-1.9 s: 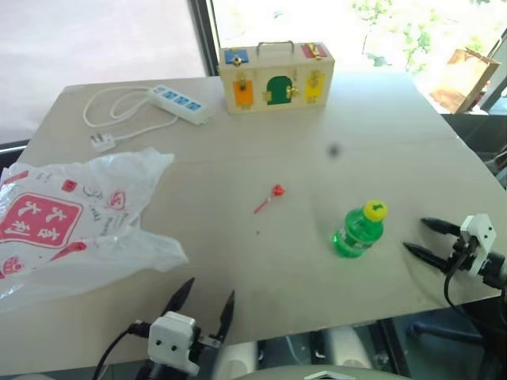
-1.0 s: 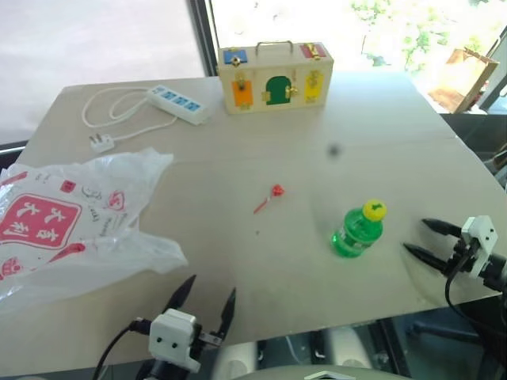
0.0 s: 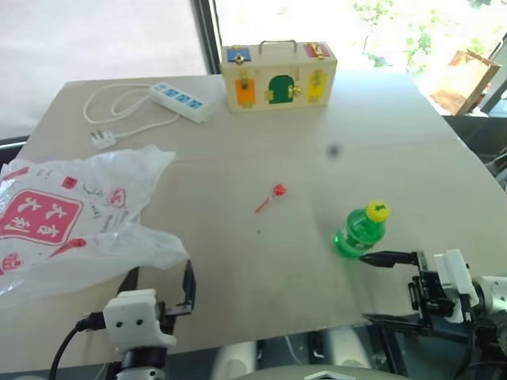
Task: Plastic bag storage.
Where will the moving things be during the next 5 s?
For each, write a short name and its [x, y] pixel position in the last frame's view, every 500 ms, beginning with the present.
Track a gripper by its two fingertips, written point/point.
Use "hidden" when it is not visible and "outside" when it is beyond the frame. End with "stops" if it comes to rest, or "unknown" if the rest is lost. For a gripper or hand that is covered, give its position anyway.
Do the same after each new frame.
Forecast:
white plastic bag with red print: [71, 222] [74, 221] [75, 220] [66, 207] [76, 143] [217, 67] [338, 96] [266, 101] [215, 122] [199, 138] [193, 141]
green bottle with yellow cap: [360, 231] [361, 232] [362, 232] [363, 231] [362, 216] [365, 196] [372, 193] [370, 194] [363, 193] [354, 179] [295, 192]
left gripper: [139, 260]/[189, 259] [152, 247]/[198, 242] [168, 235]/[193, 231] [133, 171]/[142, 167] [112, 62]/[117, 60] [291, 97]/[293, 99] [263, 136]/[264, 138] [177, 65]/[180, 66] [172, 118]/[176, 119] [155, 178]/[158, 179] [165, 182]/[168, 184]
right gripper: [362, 315]/[359, 258] [360, 317]/[357, 260] [357, 315]/[355, 260] [354, 310]/[352, 256] [350, 282]/[354, 238] [363, 264]/[374, 228] [368, 233]/[387, 205] [360, 212]/[384, 195] [349, 212]/[377, 199] [340, 204]/[370, 192] [296, 228]/[321, 198]

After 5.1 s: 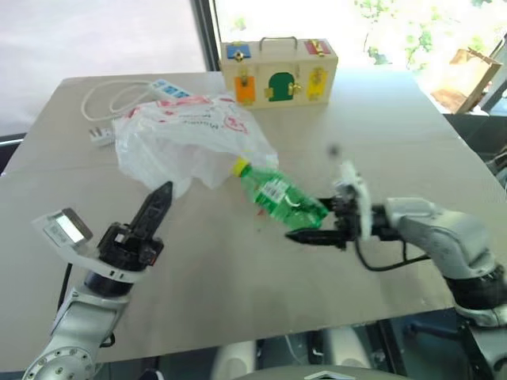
white plastic bag with red print: [192, 141] [190, 152] [188, 156] [183, 157] [182, 157] [182, 158] [181, 157] [184, 158] [185, 157] [225, 114] [265, 71]
green bottle with yellow cap: [281, 196] [248, 158] [207, 152] [179, 151] [176, 150] [177, 150] [181, 150] [181, 150] [181, 150] [227, 148] [273, 146]
red lollipop: [272, 198] [267, 183] [269, 183] [266, 184] [262, 191] [257, 203] hidden hidden hidden hidden [337, 123]
left gripper: [170, 181]/[173, 183] [207, 215]/[209, 217] [188, 210]/[191, 211] [161, 207]/[164, 208] [155, 209]/[158, 210] [157, 212]/[161, 213] [161, 212]/[164, 214] [166, 209]/[170, 211] [170, 205]/[173, 207] outside outside
right gripper: [285, 235]/[309, 200] [242, 173]/[264, 159] [234, 166]/[258, 155] [250, 193]/[268, 169] [255, 201]/[265, 187] [248, 198]/[255, 180] [231, 165]/[251, 137] [274, 163]/[291, 131] [268, 165]/[284, 146] outside outside

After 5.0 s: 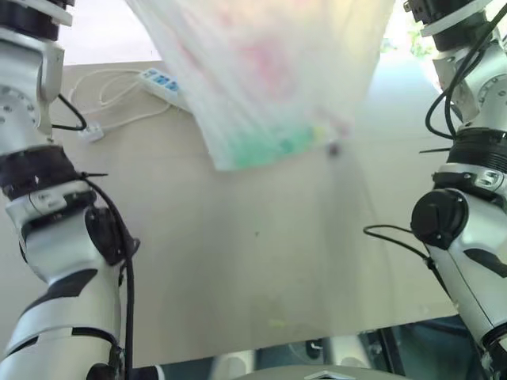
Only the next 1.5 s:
white plastic bag with red print: [265, 71] [268, 67] [257, 73] [257, 99]
green bottle with yellow cap: [273, 146] [257, 127] [263, 127] [271, 124]
red lollipop: [337, 123] hidden hidden [309, 138]
left gripper: outside outside [107, 1]/[112, 2] [141, 125]/[147, 125]
right gripper: outside outside [373, 18]/[375, 16] [364, 150]/[368, 144]

